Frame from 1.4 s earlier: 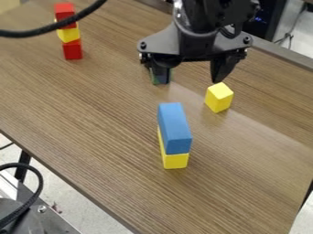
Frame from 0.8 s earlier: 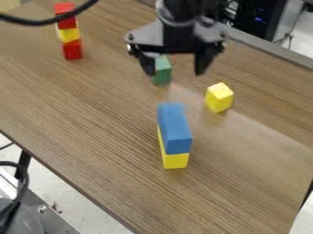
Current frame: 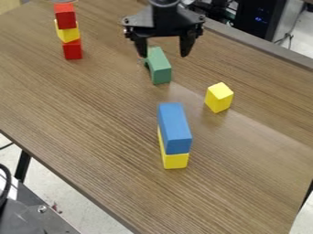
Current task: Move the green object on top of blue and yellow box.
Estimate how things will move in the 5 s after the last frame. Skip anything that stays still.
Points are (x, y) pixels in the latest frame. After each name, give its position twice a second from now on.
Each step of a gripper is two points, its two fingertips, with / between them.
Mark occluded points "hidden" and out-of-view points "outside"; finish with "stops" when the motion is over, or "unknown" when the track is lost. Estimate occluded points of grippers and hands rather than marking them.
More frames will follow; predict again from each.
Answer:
green arch block: (158, 65) (158, 65) (158, 65) (158, 65) (158, 65) (171, 49) (207, 44) (210, 69) (200, 80) (195, 100) (193, 113)
black robot gripper: (144, 57)/(183, 57) (145, 58)/(182, 57) (143, 61)/(178, 60) (141, 68)/(174, 67) (147, 69)/(171, 67) (156, 53)/(183, 50) (190, 49)/(222, 45) (191, 73)/(226, 70) (179, 84)/(217, 80) (175, 105)/(213, 102) (173, 120)/(210, 117)

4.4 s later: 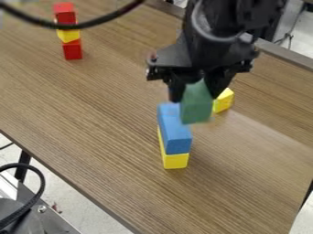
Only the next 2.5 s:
green arch block: (196, 97) (193, 111) (189, 119) (185, 118) (183, 117) (182, 115)
black robot gripper: (175, 102)/(214, 99) (173, 117)/(211, 114) (170, 126)/(207, 123) (166, 125)/(202, 123) (164, 123)/(200, 120) (163, 121)/(198, 119)

